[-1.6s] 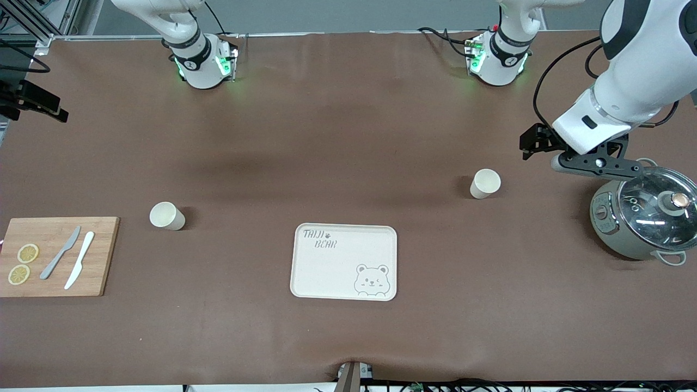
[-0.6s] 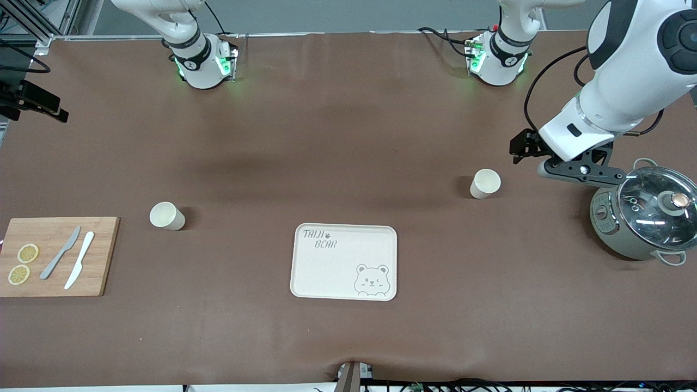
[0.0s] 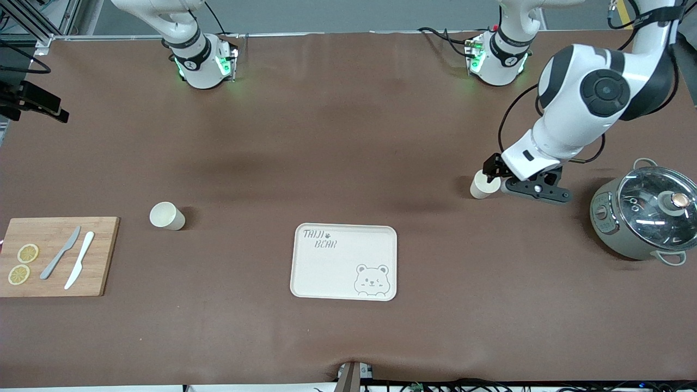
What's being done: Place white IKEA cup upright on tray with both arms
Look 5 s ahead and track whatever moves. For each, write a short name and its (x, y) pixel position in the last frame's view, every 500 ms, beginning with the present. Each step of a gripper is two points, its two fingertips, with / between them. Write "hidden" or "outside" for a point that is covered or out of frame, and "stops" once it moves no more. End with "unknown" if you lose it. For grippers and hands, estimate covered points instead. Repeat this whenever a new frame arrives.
white cup: (486, 183) (486, 183) (486, 183) (486, 183) (486, 183) (486, 183) (486, 184) (485, 191) (456, 200) (423, 214) (402, 228)
robot's left gripper: (490, 181)/(526, 188) (493, 185)/(526, 193) (492, 182)/(522, 189) (492, 180)/(522, 186) (488, 179)/(517, 185) (484, 182)/(512, 188) (489, 186)/(502, 189) (495, 194)/(496, 194) (472, 206)/(473, 206) (429, 216)/(430, 216) (414, 235)/(415, 235)
robot's right gripper: (22, 117)/(67, 119) (26, 124)/(70, 125) (40, 137)/(82, 138) (68, 160)/(106, 162) (81, 176)/(117, 178) (84, 178)/(119, 180) (83, 178)/(117, 181) (86, 178)/(119, 182) (85, 176)/(118, 180) (96, 184)/(127, 188) (109, 191)/(139, 195)

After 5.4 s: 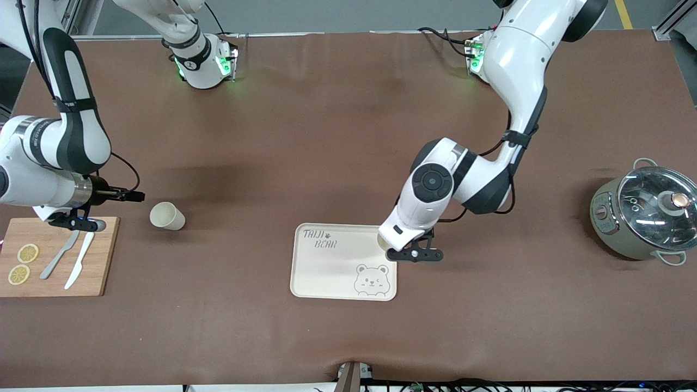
white cup: (390, 237) (379, 244) (370, 249) stops
white cup: (167, 216) (167, 216) (167, 216) (167, 216) (167, 215) (170, 213) (179, 213) (203, 216) (219, 219) (235, 222) (257, 227)
robot's left gripper: (401, 241)/(403, 241) (391, 248)/(392, 248) (380, 252)/(381, 252) (378, 254)/(379, 254) (377, 255)/(378, 255) (369, 255)/(387, 255) (364, 255)/(394, 255) (372, 256)/(404, 257) (426, 259)/(462, 262) (474, 253)/(511, 258) (527, 224)/(566, 229)
robot's right gripper: (113, 192)/(142, 197) (124, 198)/(151, 203) (132, 207)/(157, 211) (143, 210)/(158, 213) (152, 212)/(159, 213) (157, 210)/(157, 210) (166, 210)/(167, 210) (191, 211)/(192, 211) (212, 213)/(213, 214) (224, 214)/(225, 214) (250, 219)/(251, 219)

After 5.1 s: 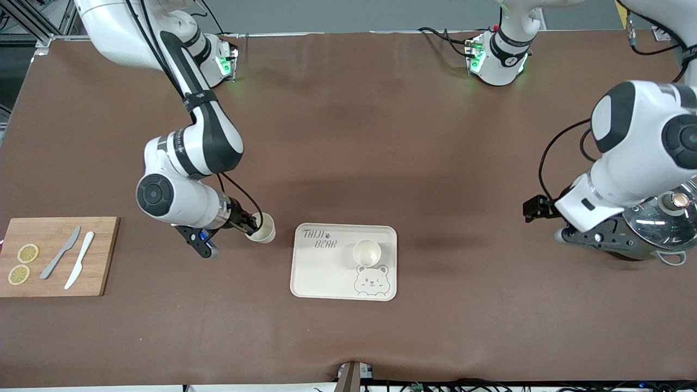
white cup: (260, 228) (292, 234) (305, 236) (311, 239) stops
robot's left gripper: (529, 218)/(568, 224) (543, 192)/(582, 197) (550, 175)/(591, 181) (568, 158)/(613, 163) (560, 159)/(605, 165) (548, 154)/(592, 161) (550, 157)/(594, 163) (551, 157)/(595, 164) (551, 159)/(594, 166) stops
robot's right gripper: (253, 219)/(253, 220) (287, 225)/(288, 225) (302, 228)/(302, 229) (307, 232)/(307, 233) (307, 233)/(308, 234) (299, 226)/(310, 241) (260, 211)/(278, 238) (230, 203)/(251, 231) (166, 196)/(192, 218) (116, 173)/(153, 186) (104, 168)/(144, 175)

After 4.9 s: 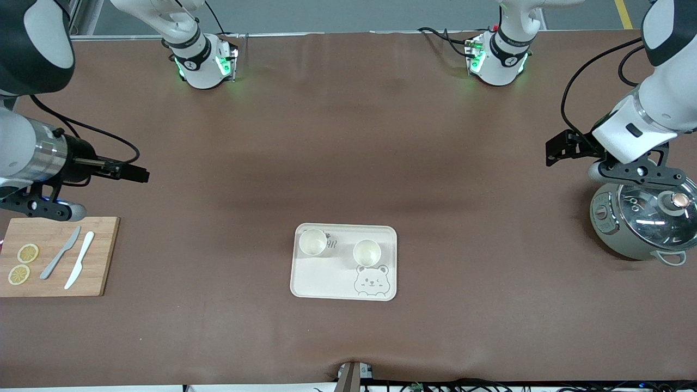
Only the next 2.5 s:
robot's right gripper: (107, 169)/(147, 177) (92, 158)/(133, 163) (73, 143)/(114, 146) (65, 133)/(107, 135) (53, 131)/(95, 130) (55, 132)/(97, 131)

